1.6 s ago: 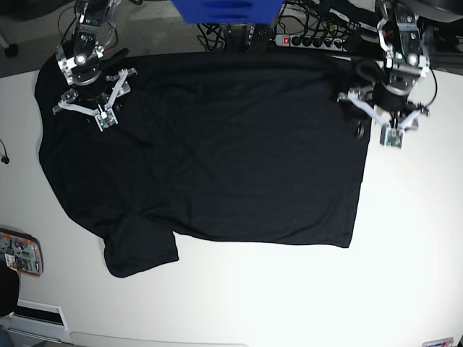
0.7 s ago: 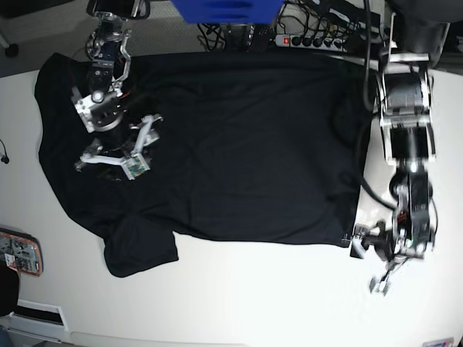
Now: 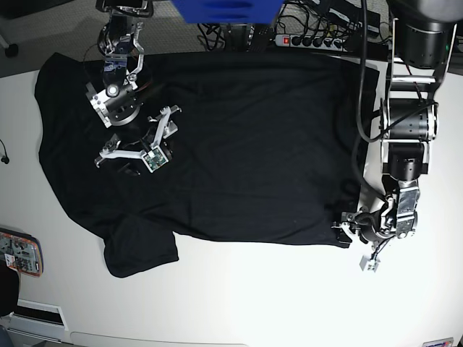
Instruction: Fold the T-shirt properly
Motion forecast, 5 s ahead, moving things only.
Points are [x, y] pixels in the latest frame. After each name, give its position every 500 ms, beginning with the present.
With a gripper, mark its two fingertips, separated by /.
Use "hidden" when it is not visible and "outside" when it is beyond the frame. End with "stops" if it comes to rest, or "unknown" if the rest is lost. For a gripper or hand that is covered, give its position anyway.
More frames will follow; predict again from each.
black T-shirt: [200, 150] [200, 150] [200, 150] [200, 150] [200, 150] [200, 150] [200, 150] [200, 149] [202, 152] [207, 160] [205, 156]
robot's left gripper: [357, 234]/[337, 232] [327, 233]/[312, 230] [313, 230]/[312, 230] [317, 226]/[316, 226] [317, 225]/[316, 225] [319, 223]/[318, 223] [320, 223]/[319, 223] [329, 222]/[328, 222] [351, 223]/[350, 223] [356, 226]/[355, 225] [333, 217]/[332, 217]
robot's right gripper: [153, 153]/[129, 166] [153, 152]/[129, 165] [152, 158]/[128, 172] [121, 255]/[94, 266] [129, 240]/[108, 251] [126, 228]/[106, 235] [128, 225]/[109, 230] [113, 232]/[113, 232] [96, 262]/[95, 262] [97, 242]/[96, 243] [86, 248]/[85, 248]

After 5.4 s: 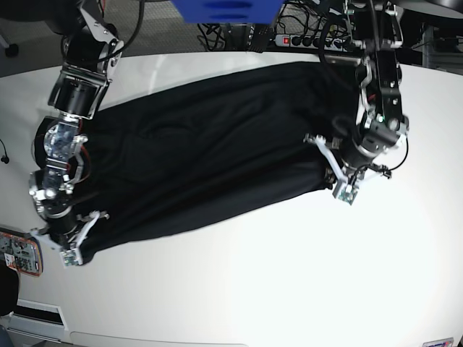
black T-shirt: [196, 152] [194, 140] [192, 136] [191, 134] [191, 133] [191, 132] [190, 133] [190, 133] [191, 133] stops
robot's left gripper: [326, 188]/[325, 187] [321, 158]/[320, 157] [316, 134]/[315, 133] [310, 117]/[309, 116] [309, 109]/[308, 108] [314, 103]/[300, 95] [315, 111]/[297, 101] [316, 130]/[297, 120] [310, 125]/[293, 117] [333, 131]/[316, 125] [347, 135]/[330, 130]
robot's right gripper: [69, 241]/[68, 241] [67, 205]/[66, 206] [54, 199]/[53, 199] [57, 171]/[56, 171] [64, 163]/[63, 163] [76, 152]/[58, 154] [54, 163]/[33, 163] [53, 166]/[32, 167] [73, 177]/[53, 177] [99, 169]/[81, 168] [74, 164]/[55, 161]

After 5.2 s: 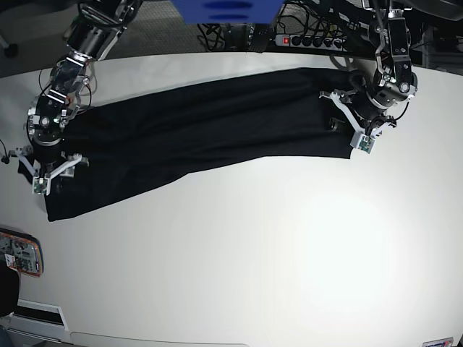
black T-shirt: [194, 134] [207, 144] [216, 145] [216, 145] [216, 145] [215, 145] [214, 145] [213, 145] [230, 146] [249, 148] [235, 146]
robot's left gripper: [349, 136]/[332, 130] [366, 164]/[350, 160] [379, 191]/[362, 185] [422, 194]/[405, 193] [417, 168]/[404, 169] [387, 154]/[375, 153] [364, 150]/[352, 149] [338, 152]/[337, 151] [387, 161]/[386, 161] [407, 179]/[406, 179] [331, 171]/[330, 171]
robot's right gripper: [56, 177]/[37, 174] [76, 187]/[53, 186] [119, 154]/[96, 157] [158, 136]/[135, 144] [204, 127]/[182, 138] [201, 122]/[179, 133] [201, 123]/[179, 133] [201, 122]/[180, 133] [189, 129]/[167, 138] [183, 130]/[160, 139] [178, 135]/[155, 144]

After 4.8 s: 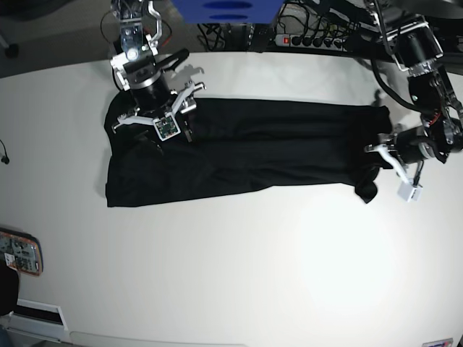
black T-shirt: [241, 147] [227, 146] [222, 146] [217, 145] stops
robot's left gripper: [361, 174]/[359, 174] [304, 168]/[303, 168] [258, 172]/[256, 171] [259, 183]/[228, 170] [260, 168]/[230, 158] [193, 157]/[165, 143] [258, 175]/[224, 160] [281, 161]/[247, 155] [284, 168]/[248, 159] [230, 154]/[196, 141] [218, 171]/[183, 151]
robot's right gripper: [178, 135]/[155, 144] [178, 138]/[155, 147] [174, 136]/[151, 145] [153, 144]/[130, 151] [139, 146]/[115, 151] [139, 145]/[115, 150] [138, 145]/[115, 150] [138, 145]/[115, 150] [138, 145]/[115, 150] [138, 145]/[115, 150] [106, 155]/[83, 157]

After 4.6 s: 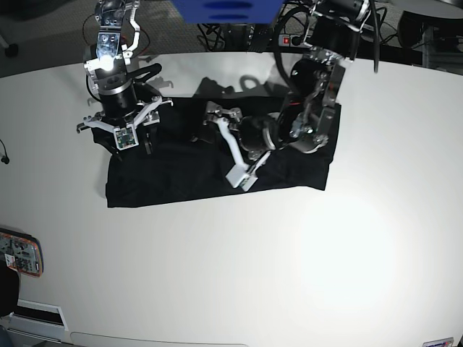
black T-shirt: [216, 145] [216, 145] [216, 145] [216, 145] [216, 145] [216, 145] [216, 145] [204, 149] [177, 159] [170, 165] [188, 159]
robot's left gripper: [216, 157]/[182, 143] [227, 172]/[192, 149] [292, 182]/[252, 160] [320, 161]/[279, 139] [322, 157]/[279, 134] stops
robot's right gripper: [138, 145]/[115, 150] [99, 156]/[76, 157] [112, 153]/[91, 152] [97, 172]/[79, 167] [123, 149]/[106, 146] [142, 152]/[125, 149] [144, 148]/[142, 148] [134, 166]/[132, 166] [89, 164]/[87, 165] [127, 190]/[124, 191] [167, 170]/[165, 171]

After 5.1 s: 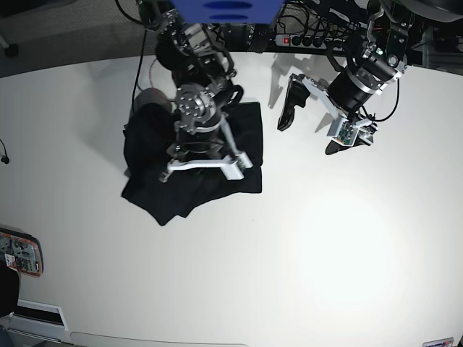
black T-shirt: [191, 158] [204, 160] [217, 162] [224, 164] [225, 164] stops
robot's left gripper: [324, 157]/[281, 135] [323, 157]/[281, 135] [340, 160]/[297, 140] [345, 160]/[302, 140] [372, 144]/[329, 118] [374, 133]/[336, 105] stops
robot's right gripper: [174, 170]/[172, 171] [209, 168]/[208, 170] [239, 172]/[238, 174] [248, 170]/[246, 175] [249, 165]/[246, 174] [251, 169]/[248, 178] [290, 154]/[288, 163] [217, 209]/[209, 217] [199, 202]/[189, 208] [203, 190]/[193, 196] [215, 176]/[187, 194]

